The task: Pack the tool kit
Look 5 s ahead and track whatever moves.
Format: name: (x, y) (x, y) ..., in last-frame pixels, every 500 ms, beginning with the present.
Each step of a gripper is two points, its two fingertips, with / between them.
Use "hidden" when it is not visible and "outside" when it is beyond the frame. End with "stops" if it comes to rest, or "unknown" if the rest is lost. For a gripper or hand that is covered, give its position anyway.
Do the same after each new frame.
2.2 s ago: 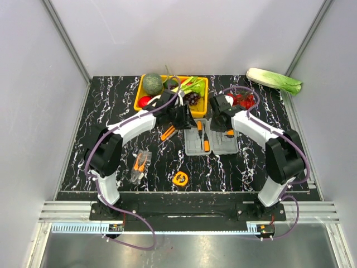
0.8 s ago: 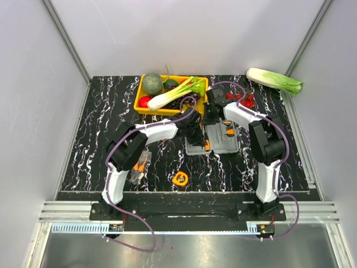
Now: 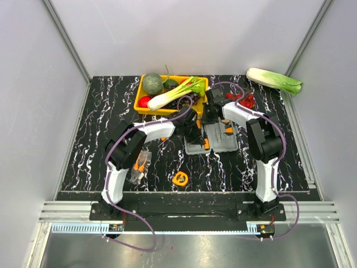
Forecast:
orange pliers in clear bag: (140, 166) (140, 166) (140, 166) (140, 166) (140, 166) (140, 166) (140, 167) (146, 155) (152, 142) (167, 132) (184, 136)
orange and black screwdriver: (200, 133) (200, 133) (200, 133) (200, 133) (200, 133) (200, 133) (200, 133) (200, 133) (200, 133) (200, 135) (198, 140)
orange and black screwdriver: (205, 136) (205, 136) (205, 136) (205, 136) (205, 136) (205, 136) (205, 136) (205, 136) (205, 136) hidden (204, 144)
robot's left gripper: (204, 143)/(205, 143) (205, 143)/(205, 143) (203, 144)/(207, 141) (184, 133)/(194, 130) (131, 152)/(149, 146) (131, 158)/(139, 155) (132, 161)/(141, 157) (136, 159)/(138, 158) (142, 142)/(144, 141) (161, 121)/(164, 121) (178, 128)/(180, 128)
robot's right gripper: (203, 124)/(203, 124) (204, 124)/(204, 124) (203, 123)/(206, 123) (203, 116)/(211, 118) (198, 132)/(210, 134) (197, 133)/(205, 135) (197, 136)/(205, 138) (197, 136)/(204, 138) (198, 136)/(204, 138) (193, 149)/(196, 149) (196, 157)/(199, 158)

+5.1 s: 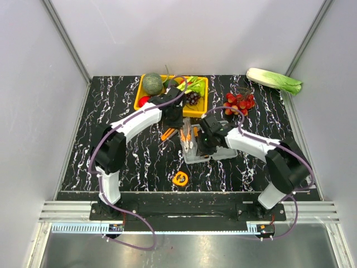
orange pliers in clear bag: (186, 137) (190, 143) stops
robot's left gripper: (180, 128)/(182, 128) (184, 135)/(186, 134) (181, 137)/(188, 136) (178, 134)/(186, 133) (179, 131)/(186, 129) (181, 137)/(185, 135) (181, 137)/(185, 136) (180, 137)/(187, 135) (181, 138)/(184, 137) (181, 137)/(182, 136) (179, 138)/(185, 136)
robot's right gripper: (197, 154)/(200, 155) (201, 146)/(205, 147) (200, 147)/(204, 147) (196, 141)/(200, 142) (192, 134)/(195, 134) stops

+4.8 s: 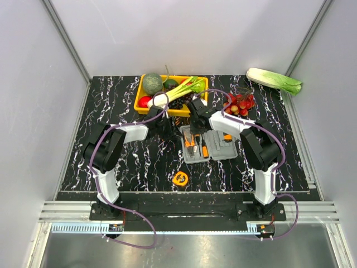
robot's left gripper: (178, 138)/(183, 136) (182, 139)/(184, 138) (182, 139)/(186, 137) (183, 139)/(186, 138) (183, 139)/(186, 138) (181, 138)/(186, 136) (167, 128)/(178, 125) (149, 131)/(165, 126) (148, 128)/(164, 123) (149, 131)/(164, 127) (154, 131)/(167, 130)
robot's right gripper: (192, 133)/(194, 133) (192, 133)/(194, 133) (192, 133)/(195, 133) (193, 133)/(194, 133) (193, 133)/(195, 133) (191, 135)/(197, 135) (189, 137)/(192, 137) (187, 141)/(188, 141) (186, 142)/(186, 142) (186, 140)/(186, 140) (187, 129)/(194, 129)

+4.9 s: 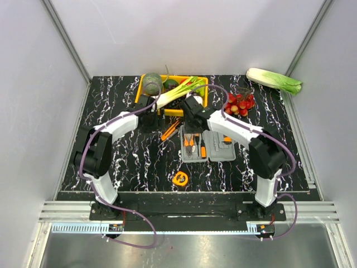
grey plastic tool case: (208, 143) (208, 143) (208, 143) (208, 143) (208, 143) (204, 144) (194, 147) stops
orange pliers in clear bag: (189, 142) (189, 142) (189, 142) (189, 142) (189, 142) (185, 143) (176, 143) stops
orange utility knife: (171, 129) (170, 129) (169, 129) (168, 129) (178, 130) (187, 133) (194, 139) (198, 143) (199, 146) stops
orange and black screwdriver: (197, 141) (197, 141) (197, 141) (197, 141) (197, 141) (194, 142) (185, 143) stops
orange and black screwdriver: (202, 145) (202, 145) (202, 145) (202, 145) (202, 145) (199, 145) (189, 147) stops
robot's left gripper: (153, 132)/(166, 130) (166, 125)/(176, 128) (170, 124)/(173, 125) (169, 123)/(173, 124) (179, 120)/(183, 120) (188, 126)/(192, 126) (194, 134)/(198, 133) (197, 141)/(201, 141) (198, 141)/(202, 140) (195, 140)/(205, 140) (199, 131)/(205, 131)
robot's right gripper: (186, 132)/(193, 132) (205, 132)/(211, 133) (207, 134)/(214, 135) (223, 126)/(230, 128) (232, 132)/(239, 134) (223, 136)/(229, 140) (217, 141)/(226, 146) (228, 138)/(238, 144) (229, 139)/(240, 145) (230, 140)/(240, 146) (223, 129)/(233, 134)

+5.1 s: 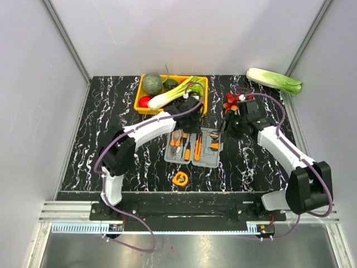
robot's left gripper: (196, 132)/(200, 131) (198, 133)/(199, 133) (200, 133)/(201, 133) (199, 133)/(199, 133) (200, 133)/(200, 133) (197, 124)/(200, 123) (173, 121)/(177, 120) (165, 131)/(169, 131) (163, 128)/(166, 128) (160, 128)/(164, 127) (159, 128)/(162, 127)
robot's right gripper: (217, 131)/(226, 134) (197, 147)/(203, 148) (196, 153)/(198, 153) (196, 152)/(199, 152) (196, 151)/(199, 151) (199, 139)/(205, 139) (197, 139)/(201, 139) (198, 145)/(201, 145) (196, 142)/(199, 143) (196, 144)/(196, 144) (196, 145)/(196, 145)

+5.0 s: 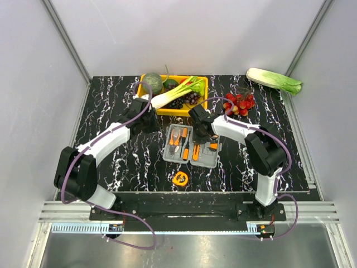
clear tester screwdriver: (165, 138) (165, 138) (165, 138) (165, 139) (164, 139) (164, 138) (162, 132) (160, 126) (161, 122) (169, 120) (177, 118)
robot's left gripper: (159, 129)/(162, 128) (156, 138)/(162, 136) (160, 130)/(165, 129) (163, 130)/(168, 129) (164, 130)/(167, 130) (163, 131)/(164, 131) (161, 122)/(162, 123) (159, 116)/(161, 116) (161, 111)/(162, 111) (171, 107)/(173, 107) (188, 105)/(189, 105)
robot's right gripper: (196, 145)/(196, 145) (196, 144)/(196, 144) (194, 133)/(199, 133) (211, 140)/(217, 141) (216, 142)/(222, 143) (215, 138)/(221, 140) (215, 136)/(222, 138) (216, 136)/(223, 138) (211, 134)/(224, 139) (198, 125)/(214, 130) (186, 119)/(196, 121)

